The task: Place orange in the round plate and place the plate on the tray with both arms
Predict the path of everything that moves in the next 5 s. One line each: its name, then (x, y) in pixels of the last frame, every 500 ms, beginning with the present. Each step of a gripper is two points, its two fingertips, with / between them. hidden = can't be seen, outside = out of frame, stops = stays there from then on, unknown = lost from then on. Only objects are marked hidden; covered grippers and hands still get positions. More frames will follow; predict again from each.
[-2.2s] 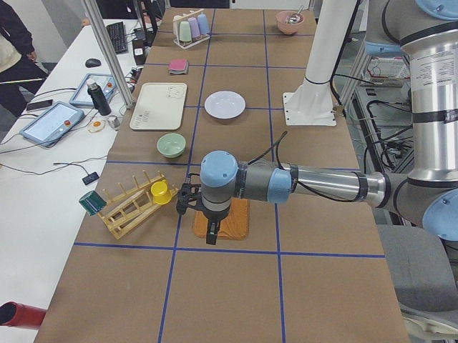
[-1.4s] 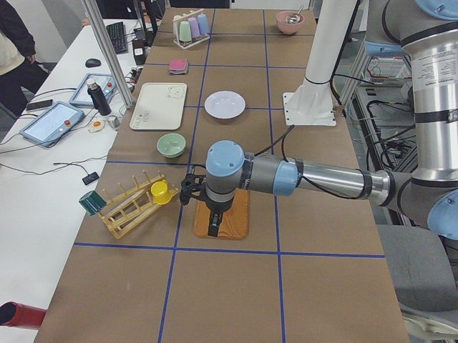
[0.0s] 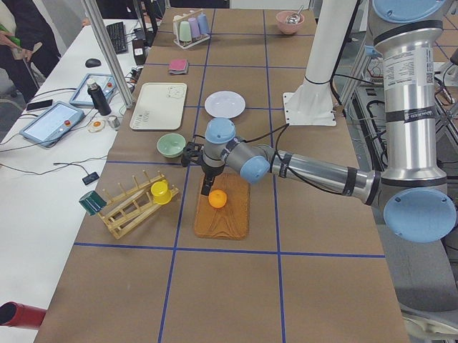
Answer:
orange: (218, 199) (218, 199) (218, 199) (218, 199) (219, 199) (218, 184) (216, 155) (215, 127) (217, 108) (223, 100) (225, 102)
robot's left gripper: (205, 194)/(212, 174) (209, 202)/(215, 184) (210, 207)/(216, 189) (210, 211)/(216, 195) (211, 208)/(216, 194) (208, 185)/(213, 172) (202, 163)/(207, 150) (205, 135)/(209, 124) (210, 110)/(212, 101) (218, 109)/(220, 100) (222, 109)/(224, 98)

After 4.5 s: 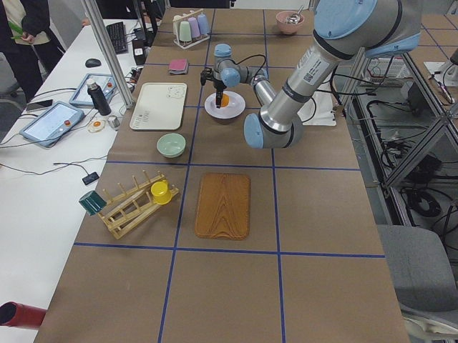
robot's left gripper: (218, 109)/(219, 100) (222, 110)/(224, 99) (211, 108)/(215, 96) (182, 145)/(193, 132) (171, 202)/(184, 183) (179, 230)/(191, 206) (182, 233)/(193, 209) (185, 235)/(195, 211) stops
robot's right gripper: (232, 10)/(229, 4) (232, 10)/(230, 4) (229, 8)/(229, 4) (225, 19)/(227, 17) (221, 40)/(226, 40) (229, 63)/(235, 66) (235, 82)/(240, 85) (233, 92)/(238, 94) (232, 95)/(236, 97) (230, 98)/(234, 99) (230, 100)/(231, 100)

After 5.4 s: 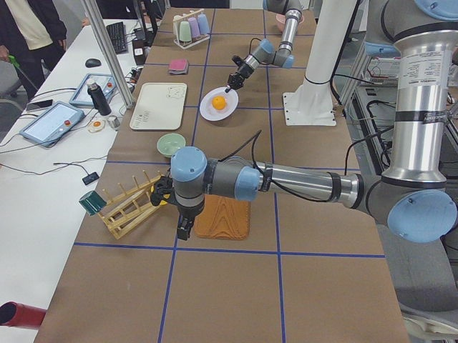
orange: (219, 103) (205, 96) (184, 96) (162, 96) (149, 97) (151, 99) stops
white round plate: (219, 104) (211, 94) (190, 94) (168, 95) (155, 97) (157, 99) stops
robot's left gripper: (187, 236)/(197, 212) (195, 244)/(203, 219) (205, 247)/(213, 222) (205, 246)/(213, 221) (204, 245)/(212, 220) (203, 245)/(211, 220) (206, 247)/(214, 222) (208, 246)/(216, 221) (214, 249)/(220, 224) (218, 252)/(224, 226) (221, 254)/(227, 229)
robot's right gripper: (225, 95)/(226, 95) (219, 86)/(219, 87) (203, 81)/(203, 81) (175, 87)/(175, 87) (166, 90)/(167, 91) (177, 89)/(183, 93) (181, 78)/(189, 76) (182, 49)/(187, 44) (195, 22)/(196, 16) (216, 13)/(216, 8) (229, 14)/(228, 9)

